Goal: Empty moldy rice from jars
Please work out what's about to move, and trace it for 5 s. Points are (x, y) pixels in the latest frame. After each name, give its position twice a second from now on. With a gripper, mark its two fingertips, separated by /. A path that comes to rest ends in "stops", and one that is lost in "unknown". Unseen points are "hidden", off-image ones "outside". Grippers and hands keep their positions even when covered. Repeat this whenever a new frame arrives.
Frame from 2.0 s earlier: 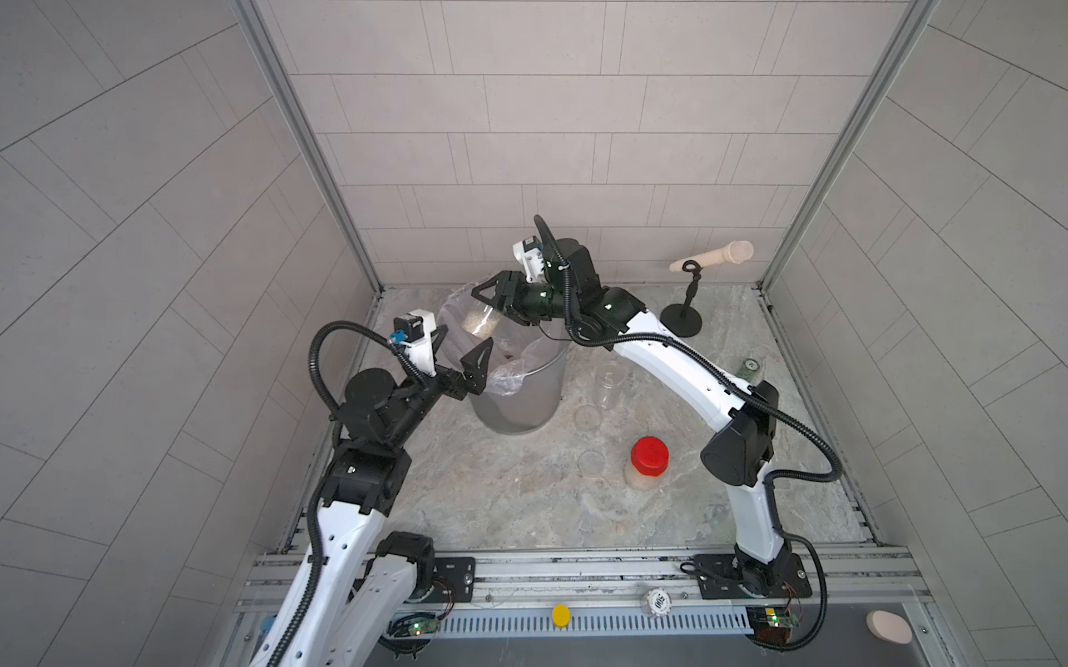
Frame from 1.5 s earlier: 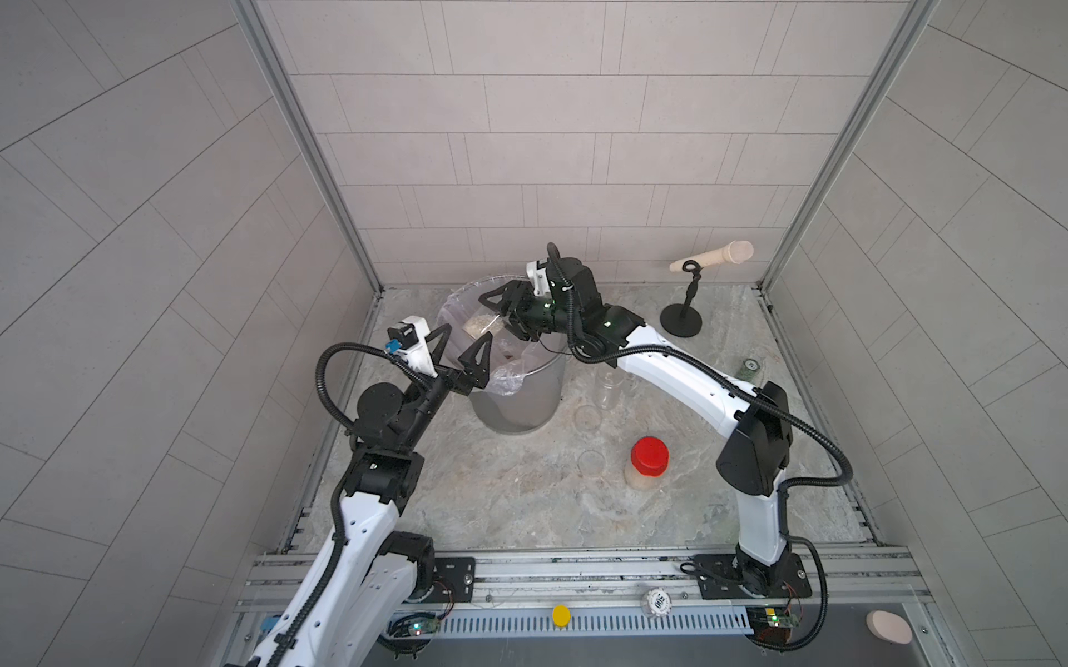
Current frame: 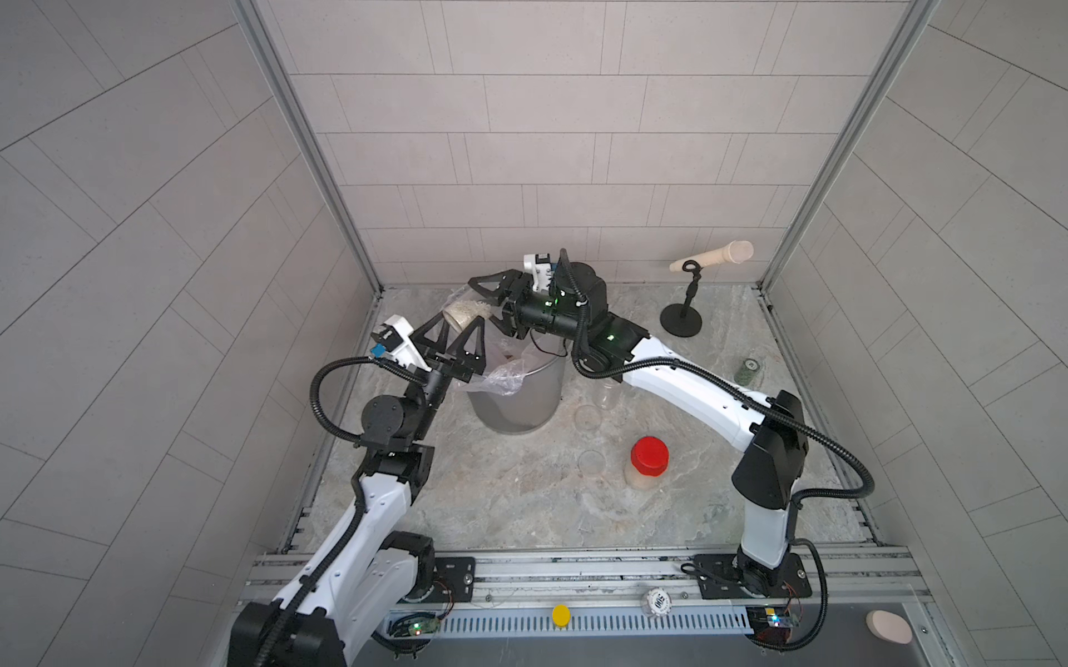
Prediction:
clear lidless rice jar: (471, 307) (468, 307) (467, 307) (467, 307) (467, 307) (468, 307) (471, 308) (475, 311) (479, 314) (483, 323) (481, 330)
left gripper: (444, 312)/(482, 317) (443, 313)/(482, 315) (442, 313)/(482, 313) (443, 315)/(483, 313) (445, 318)/(484, 313) (447, 317)/(485, 312) (450, 318)/(487, 314) (455, 320)/(489, 318) (461, 319)/(493, 320) (473, 322)/(496, 325) (483, 323)/(496, 329)
right gripper: (469, 282)/(491, 318) (467, 282)/(490, 317) (466, 282)/(489, 317) (466, 283)/(489, 318) (465, 283)/(488, 319) (466, 282)/(489, 319) (478, 282)/(499, 317) (495, 283)/(513, 314) (548, 279)/(565, 306) (601, 282)/(615, 305) (611, 305)/(624, 323)

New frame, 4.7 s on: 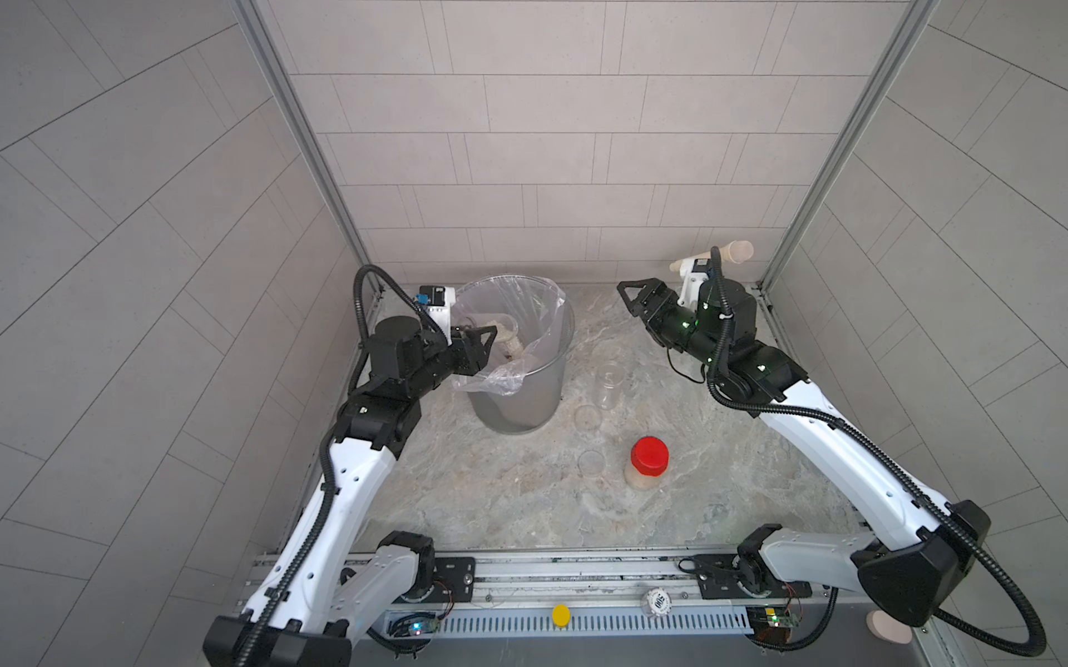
clear lidless rice jar: (484, 328) (479, 332) (486, 318) (499, 305) (500, 301) (501, 297) (497, 293) (496, 300) (497, 307) (502, 315) (558, 318)
left gripper: (479, 325)/(497, 328) (486, 322)/(496, 330) (495, 312)/(504, 327) (504, 303)/(515, 318) (495, 302)/(515, 309) (487, 300)/(514, 300) (477, 298)/(508, 298) (476, 306)/(510, 307) (479, 313)/(514, 314) (487, 313)/(517, 325) (467, 325)/(507, 337)
right gripper: (617, 285)/(631, 307) (607, 318)/(619, 333) (605, 338)/(616, 350) (593, 342)/(605, 353) (576, 332)/(589, 345) (559, 322)/(572, 337) (529, 295)/(540, 323) (519, 271)/(528, 309) (510, 278)/(526, 320) (506, 292)/(524, 323) (548, 287)/(573, 312)

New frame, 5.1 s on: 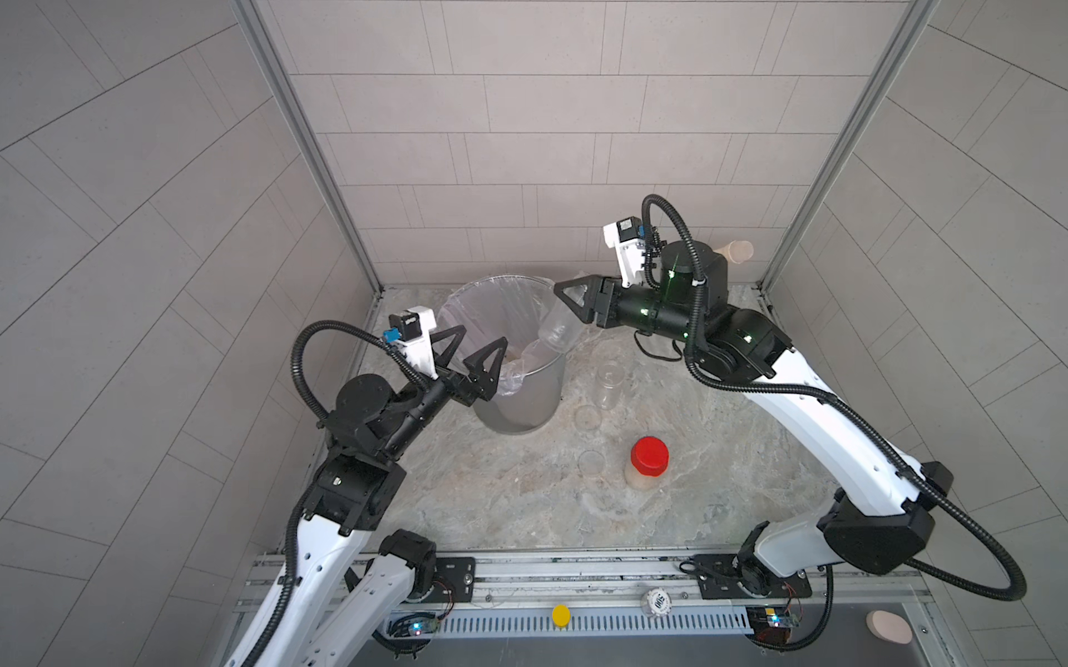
clear lidless rice jar: (566, 318) (588, 420) (572, 458) (567, 455) stops
left gripper: (464, 327)/(506, 339) (456, 353)/(495, 354) (449, 362)/(468, 354) (436, 362)/(452, 356) (436, 365)/(452, 359) (431, 369)/(451, 359) (428, 372)/(451, 359) (446, 370)/(470, 358) (487, 370)/(512, 362) (549, 387)/(574, 382) (588, 412)/(614, 417)
right gripper: (554, 287)/(579, 310) (569, 401)/(596, 424) (548, 452)/(578, 474) (544, 450)/(574, 479) (542, 449)/(571, 482) (541, 452)/(569, 485) (541, 452)/(566, 486) (557, 439)/(578, 477) (611, 415)/(629, 459) (653, 427)/(666, 468) (641, 452)/(653, 485)

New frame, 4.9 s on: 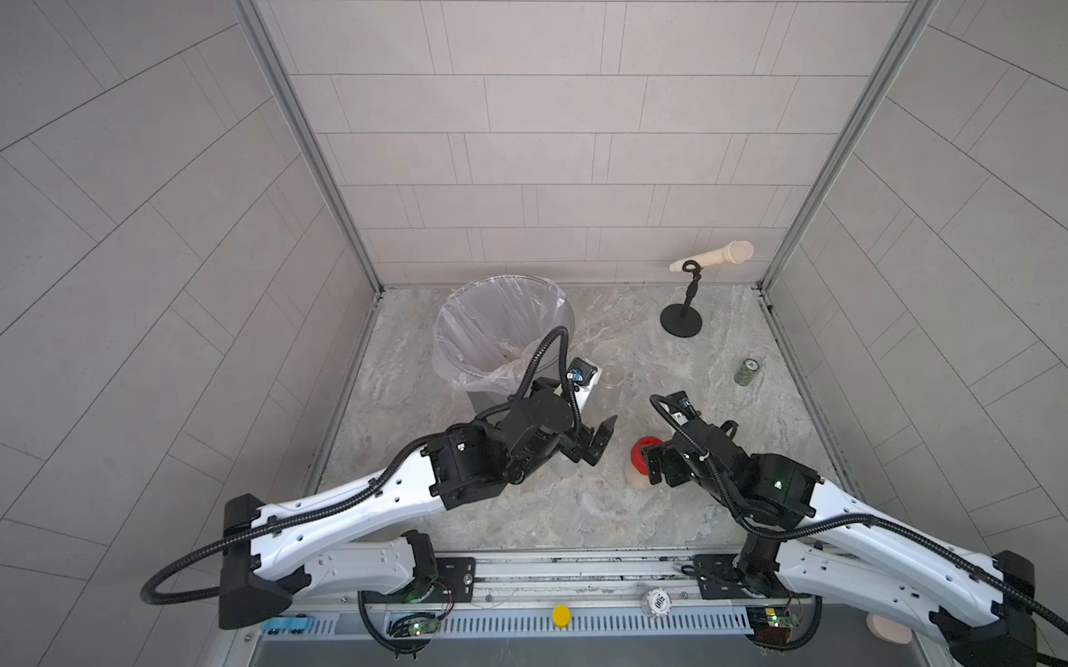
clear rice jar with red lid: (644, 467) (644, 467) (647, 465) (646, 450) (630, 385) (618, 384) (613, 384) (612, 386) (611, 387) (604, 383) (596, 382)
red jar lid: (649, 454) (649, 454) (653, 451) (655, 434) (648, 364) (637, 364) (631, 362) (631, 365) (629, 365) (624, 362) (619, 362)
left gripper: (589, 412)/(616, 415) (582, 412)/(606, 429) (584, 415)/(606, 433) (586, 416)/(607, 438) (588, 410)/(615, 441) (592, 389)/(625, 424) (590, 381)/(625, 414) (590, 382)/(621, 409) (591, 382)/(619, 409) (585, 378)/(612, 405) (581, 374)/(601, 402)
right gripper: (643, 450)/(654, 484) (631, 462)/(643, 494) (634, 458)/(646, 489) (633, 442)/(649, 470) (620, 378)/(645, 400) (615, 374)/(640, 397) (613, 371)/(636, 396) (614, 372)/(636, 398) (611, 369)/(632, 395) (612, 365)/(632, 381) (631, 333)/(643, 342)

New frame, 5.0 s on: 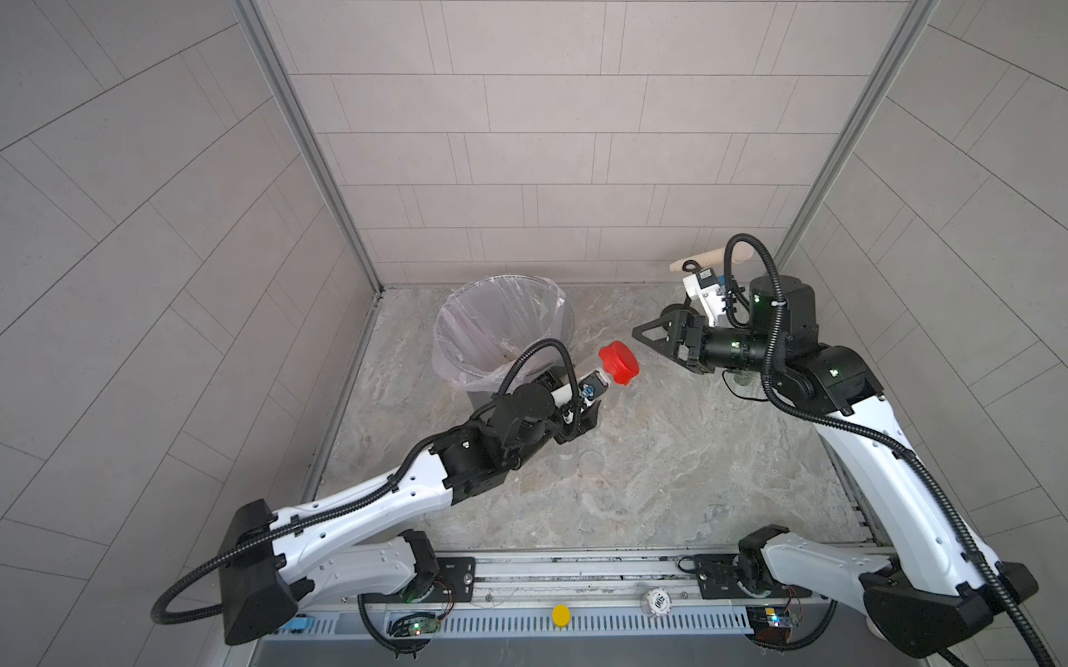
clear rice jar with red lid: (596, 382) (597, 387) (598, 388) (601, 392) (602, 400) (601, 396) (598, 391) (604, 397) (605, 398) (601, 404) (597, 410)
red jar lid: (619, 362) (622, 369) (623, 369) (626, 372) (629, 380) (627, 375) (624, 369) (631, 380) (632, 381) (628, 388) (625, 394)
left gripper: (581, 374)/(601, 402) (581, 375)/(602, 405) (581, 376)/(603, 406) (584, 380)/(609, 411) (586, 385)/(616, 419) (586, 379)/(616, 411) (585, 369)/(612, 403) (589, 380)/(612, 414) (589, 381)/(612, 415) (586, 386)/(610, 422) (583, 392)/(609, 429)
right gripper: (632, 332)/(644, 340) (612, 354)/(629, 365) (611, 359)/(628, 371) (616, 368)/(628, 384) (638, 364)/(625, 404) (640, 361)/(628, 397) (649, 356)/(646, 367) (636, 344)/(643, 352) (613, 366)/(635, 383) (619, 371)/(627, 393) (625, 377)/(619, 403)

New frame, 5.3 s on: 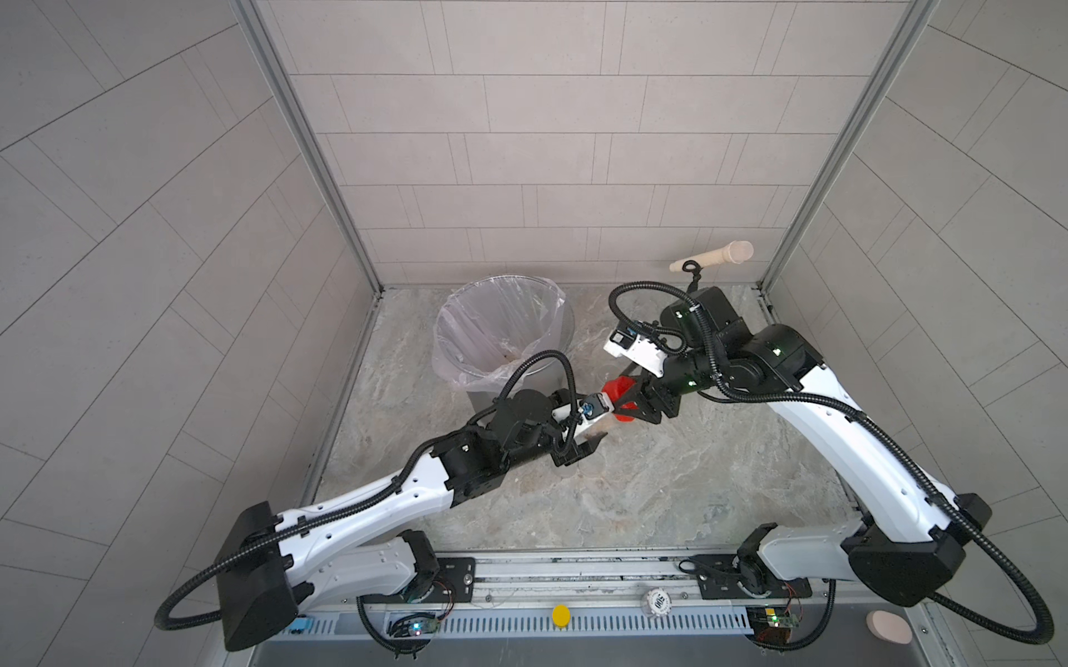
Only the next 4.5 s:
clear rice jar with red lid: (594, 414) (596, 412) (593, 401) (591, 392) (592, 394) (592, 394) (592, 397) (592, 400) (589, 406) (583, 411)
red jar lid: (622, 399) (624, 394) (617, 381) (611, 369) (612, 371) (612, 372) (611, 375) (611, 378) stops
left gripper: (581, 395)/(607, 434) (581, 395)/(608, 431) (577, 384)/(605, 417) (574, 374)/(603, 406) (576, 375)/(604, 407) (576, 376)/(606, 408) (576, 378)/(605, 411) (575, 382)/(603, 416) (572, 391)/(599, 426) (569, 395)/(595, 429)
right gripper: (629, 380)/(614, 410) (629, 377)/(612, 415) (643, 363)/(625, 400) (649, 350)/(635, 382) (616, 352)/(632, 370) (604, 363)/(622, 381) (610, 363)/(614, 387) (616, 362)/(607, 394) (615, 366)/(606, 403) (618, 367)/(611, 406)

